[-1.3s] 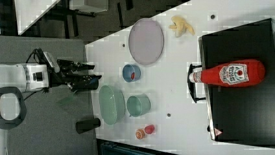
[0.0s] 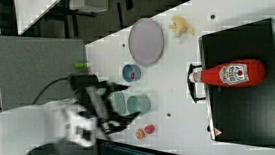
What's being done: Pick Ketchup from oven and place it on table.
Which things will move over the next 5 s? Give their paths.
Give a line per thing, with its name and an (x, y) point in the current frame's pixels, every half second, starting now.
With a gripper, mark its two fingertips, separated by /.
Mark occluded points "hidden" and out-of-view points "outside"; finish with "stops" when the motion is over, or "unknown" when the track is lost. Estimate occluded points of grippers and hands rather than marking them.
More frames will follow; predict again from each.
red ketchup bottle: (231, 74) (232, 73) (233, 71) (235, 70) (237, 77) (230, 76) (218, 74) (145, 68) (102, 71) (113, 82) (140, 87)
black two-finger gripper: (129, 87)/(140, 113) (163, 78)/(169, 103) (196, 70)/(198, 94) (230, 62)/(227, 84) (235, 64)/(233, 90) (226, 62)/(225, 88) (212, 61)/(212, 86) (139, 57)/(151, 77) (96, 61)/(113, 76) (109, 73)/(123, 86) (136, 80)/(146, 93)

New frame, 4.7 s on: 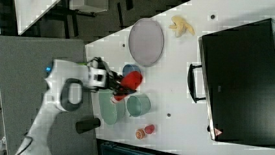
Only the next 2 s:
red ketchup bottle: (128, 86) (150, 88) (170, 91) (168, 89) (168, 88)
black two-finger gripper: (124, 78)/(136, 91) (146, 81)/(155, 95) (163, 83)/(168, 98) (123, 71)/(132, 87) (103, 65)/(113, 81)

